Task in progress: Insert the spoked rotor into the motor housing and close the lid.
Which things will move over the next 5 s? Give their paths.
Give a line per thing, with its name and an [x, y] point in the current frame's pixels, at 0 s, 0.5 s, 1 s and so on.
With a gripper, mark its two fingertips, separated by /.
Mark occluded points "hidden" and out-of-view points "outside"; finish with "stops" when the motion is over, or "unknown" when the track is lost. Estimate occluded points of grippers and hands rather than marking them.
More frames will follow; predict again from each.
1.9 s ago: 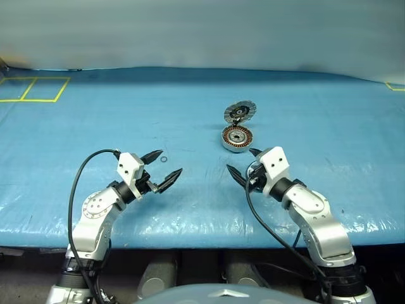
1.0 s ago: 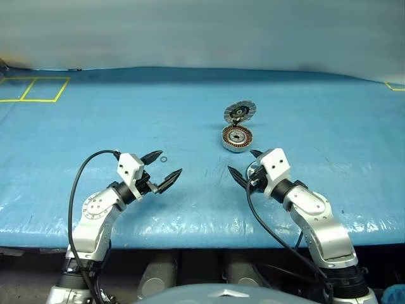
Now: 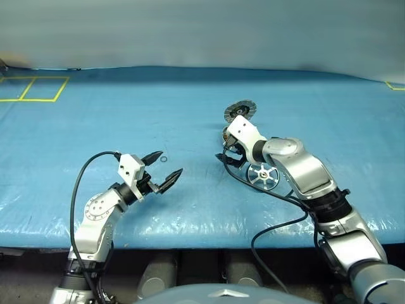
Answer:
round motor housing with copper coils: [237, 138] [237, 138] [236, 138] [228, 143] [213, 159] [206, 165] stops
round metal motor lid: [240, 111] [239, 111] [238, 112] [233, 119] [220, 136] [212, 142] [206, 139] stops
left gripper: [163, 151]/[183, 168] [161, 159]/[182, 175] [161, 159]/[182, 175] [161, 159]/[182, 175] [162, 158]/[182, 174] [163, 158]/[183, 174] [165, 158]/[184, 175] [160, 158]/[181, 173] [154, 156]/[176, 169] [143, 152]/[165, 162] [145, 153]/[170, 161]
right gripper: [233, 136]/[215, 155] [237, 129]/[221, 150] [236, 129]/[221, 150] [230, 133]/[218, 152] [219, 149]/[209, 171] [214, 156]/[203, 179] [213, 156]/[200, 180] [217, 157]/[202, 177] [222, 173]/[208, 190] [216, 175]/[202, 190] [219, 174]/[206, 188]

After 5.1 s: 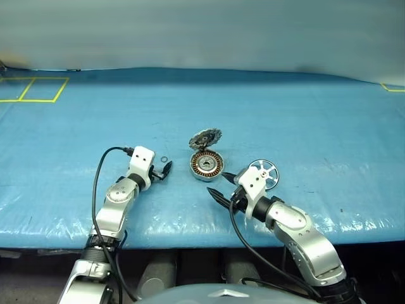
small metal washer: [163, 159] [164, 160] [169, 163] [185, 163] [205, 157] [205, 160] [206, 162] stops
left gripper: [147, 154]/[172, 161] [156, 157]/[171, 162] [167, 161]/[174, 165] [184, 159]/[188, 166] [205, 152]/[208, 161] [205, 155]/[208, 163] [203, 158]/[208, 164] [205, 158]/[210, 164] [206, 159]/[211, 165] [206, 159]/[211, 166] [203, 158]/[212, 170]
right gripper: [221, 173]/[207, 187] [223, 172]/[208, 185] [224, 171]/[209, 184] [223, 168]/[209, 181] [227, 173]/[212, 186] [233, 177]/[218, 188] [237, 178]/[221, 188] stops

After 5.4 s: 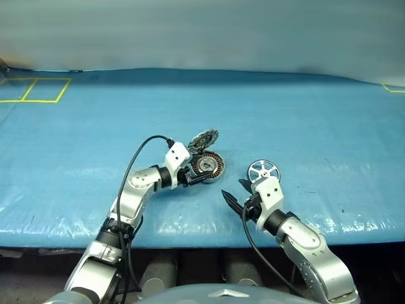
round motor housing with copper coils: [208, 167] [206, 167] [206, 167] [205, 167] [204, 167] [204, 167] [204, 167] [204, 167] [203, 167] [198, 170] [196, 173]
round metal motor lid: [203, 141] [201, 141] [201, 141] [201, 141] [200, 141] [200, 141] [200, 141] [200, 141] [199, 142] [197, 144] [197, 146]
left gripper: [201, 156]/[213, 174] [183, 162]/[195, 179] [173, 168]/[186, 183] [173, 167]/[187, 182] [174, 166]/[188, 181] [176, 167]/[189, 182] [176, 168]/[189, 183] [177, 167]/[190, 182] stops
right gripper: [238, 180]/[221, 190] [219, 166]/[213, 170] [204, 159]/[202, 162] [200, 159]/[198, 162] [199, 161]/[196, 163] [199, 160]/[197, 162] [197, 163]/[194, 166] [200, 161]/[198, 164] [204, 165]/[202, 168] [200, 168]/[198, 170] [198, 169]/[196, 172]

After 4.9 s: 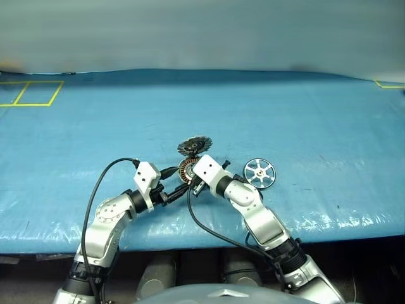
spoked rotor: [260, 174] [260, 174] [260, 174] [260, 174] [261, 175] [261, 175] [261, 175] [261, 175] [263, 176] [257, 177] [231, 172]
left gripper: [179, 167]/[192, 183] [179, 167]/[192, 183] [179, 167]/[192, 183] [179, 168]/[192, 183] [179, 168]/[192, 183] [179, 167]/[192, 183] [191, 167]/[202, 185] [200, 168]/[211, 187] [199, 170]/[210, 190] [204, 174]/[213, 196] [194, 177]/[204, 197]
right gripper: [197, 170]/[195, 172] [195, 167]/[193, 169] [193, 164]/[191, 167] [197, 168]/[195, 171] [198, 168]/[196, 170] [197, 161]/[194, 163] [231, 156]/[225, 163] [264, 160]/[256, 174] [269, 164]/[261, 183] [261, 165]/[254, 185] [235, 162]/[230, 180]

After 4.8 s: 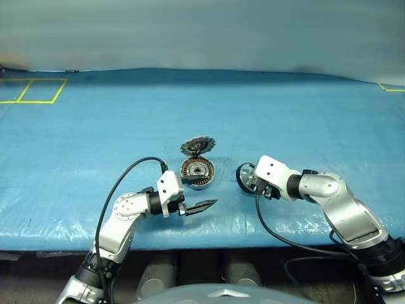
spoked rotor: [250, 179] [211, 165] [204, 167] [205, 167] [202, 169] [197, 172] stops
left gripper: [209, 177]/[218, 200] [178, 177]/[191, 194] [174, 181]/[189, 196] [175, 177]/[190, 193] [175, 177]/[190, 193] [175, 176]/[190, 192] [176, 175]/[190, 191] stops
right gripper: [254, 166]/[248, 186] [215, 158]/[210, 175] [209, 158]/[202, 175] [210, 159]/[204, 176] [209, 158]/[203, 178] [206, 159]/[200, 178] [198, 167]/[195, 170] [199, 161]/[197, 164] [203, 148]/[201, 150] [204, 129]/[202, 131] [194, 134]/[192, 136]

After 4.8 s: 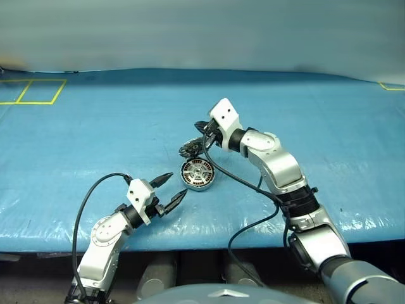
round metal motor lid: [196, 148] [196, 150] [196, 148] [196, 153] [196, 164] [197, 171] [197, 170] [197, 170] [196, 170] [194, 169] [192, 167]
left gripper: [173, 173]/[188, 189] [175, 174]/[189, 189] [175, 174]/[189, 189] [175, 175]/[189, 190] [175, 175]/[189, 191] [175, 175]/[189, 191] [175, 174]/[190, 190] [175, 174]/[190, 189] [175, 173]/[190, 189] [169, 172]/[184, 187] [159, 170]/[175, 185]
right gripper: [196, 123]/[194, 125] [190, 149]/[189, 153] [190, 121]/[188, 124] [192, 134]/[190, 136] [195, 151]/[194, 153] [198, 165]/[195, 169] [201, 160]/[192, 174] [203, 156]/[190, 178] [203, 158]/[190, 176] [200, 157]/[187, 173] [197, 155]/[184, 170]

